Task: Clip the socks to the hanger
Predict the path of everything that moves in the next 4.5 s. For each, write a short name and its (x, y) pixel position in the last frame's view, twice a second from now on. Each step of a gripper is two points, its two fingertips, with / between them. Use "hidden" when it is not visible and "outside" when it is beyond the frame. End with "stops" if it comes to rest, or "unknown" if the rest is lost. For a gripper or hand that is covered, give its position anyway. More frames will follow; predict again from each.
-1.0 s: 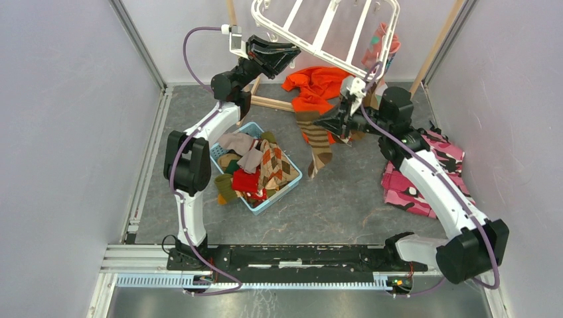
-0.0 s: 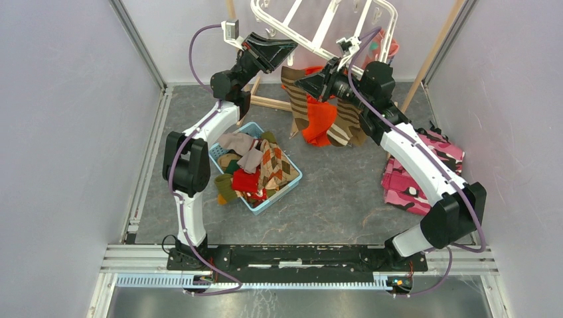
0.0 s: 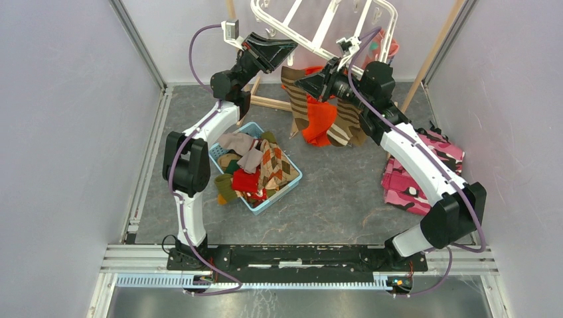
brown striped sock: (296, 97) (295, 97) (295, 97) (296, 95) (298, 97) (300, 88) (295, 82) (292, 77) (288, 80) (291, 75)
robot's left gripper: (297, 41)/(296, 42) (296, 41)/(296, 42) (296, 41)/(296, 42) (298, 39)/(296, 46) (293, 46)/(294, 54) (278, 58)/(286, 66) (263, 100)/(274, 109) (244, 144)/(257, 153) (225, 153)/(241, 162) (219, 156)/(237, 169)
robot's right gripper: (296, 80)/(296, 80) (298, 71)/(298, 71) (296, 70)/(296, 70) (297, 69)/(297, 69) (301, 73)/(302, 72) (304, 80)/(314, 76) (319, 125)/(334, 102) (352, 149)/(371, 126) (370, 143)/(395, 124) (382, 128)/(413, 108)

